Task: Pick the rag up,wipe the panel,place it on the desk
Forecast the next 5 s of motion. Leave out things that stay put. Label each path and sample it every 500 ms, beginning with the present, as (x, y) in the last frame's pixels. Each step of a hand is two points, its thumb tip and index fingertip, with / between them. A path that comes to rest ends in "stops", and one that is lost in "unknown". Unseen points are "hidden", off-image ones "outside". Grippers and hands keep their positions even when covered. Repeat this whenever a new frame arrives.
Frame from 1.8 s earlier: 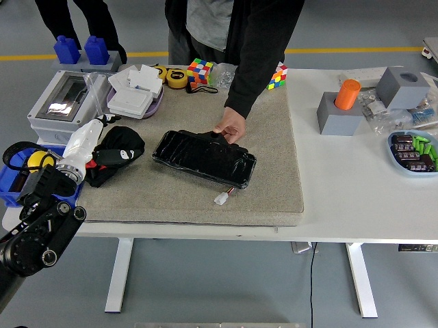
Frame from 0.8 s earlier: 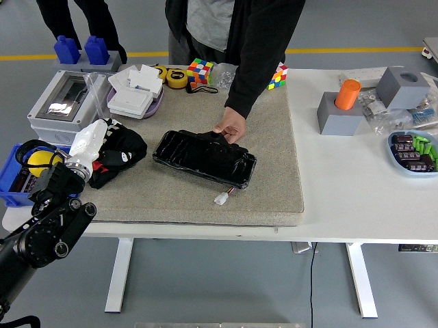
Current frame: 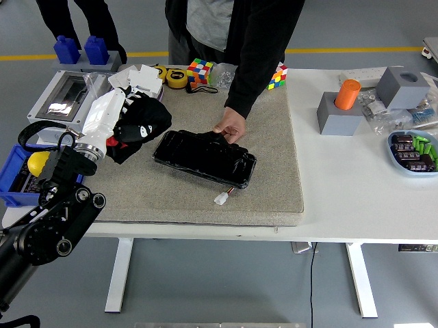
black rag with red patch: (140, 128) (155, 137) (167, 142) (187, 149) (216, 164) (227, 169) (203, 157) (171, 142) (154, 138) (174, 147) (208, 160)
left hand (white and black robot hand): (156, 126)/(145, 96) (173, 136)/(164, 106) (186, 143)/(180, 112) (206, 154)/(204, 124) (235, 174)/(236, 141) (247, 176)/(250, 147) (222, 161)/(220, 131) (189, 142)/(183, 112) (173, 137)/(165, 107) (193, 149)/(188, 119) (227, 167)/(227, 137)

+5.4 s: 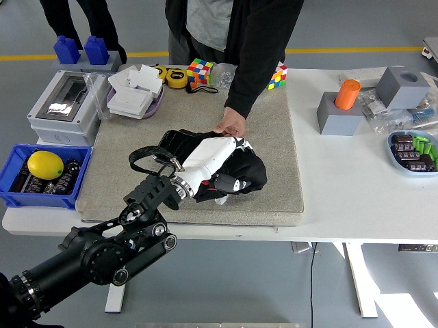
black rag with red patch: (232, 174) (220, 167) (185, 150) (154, 138) (161, 141) (194, 155) (221, 167) (213, 163) (183, 150) (149, 136) (124, 141)
left hand (white and black robot hand): (251, 183)/(255, 152) (238, 173)/(240, 143) (203, 152)/(199, 123) (172, 137)/(163, 108) (180, 142)/(172, 112) (213, 160)/(211, 130) (240, 176)/(241, 146) (232, 170)/(233, 140) (202, 152)/(199, 123) (167, 135)/(158, 106) (143, 137)/(130, 110)

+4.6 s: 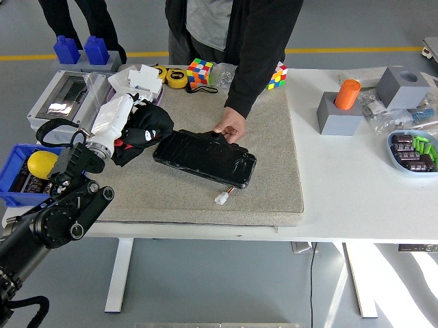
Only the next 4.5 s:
black rag with red patch: (142, 133) (119, 143) (120, 152) stops
left hand (white and black robot hand): (160, 132)/(150, 103) (138, 139)/(125, 111) (138, 148)/(125, 118) (123, 105)/(91, 76) (74, 92)/(52, 80) (56, 93)/(39, 86) stops

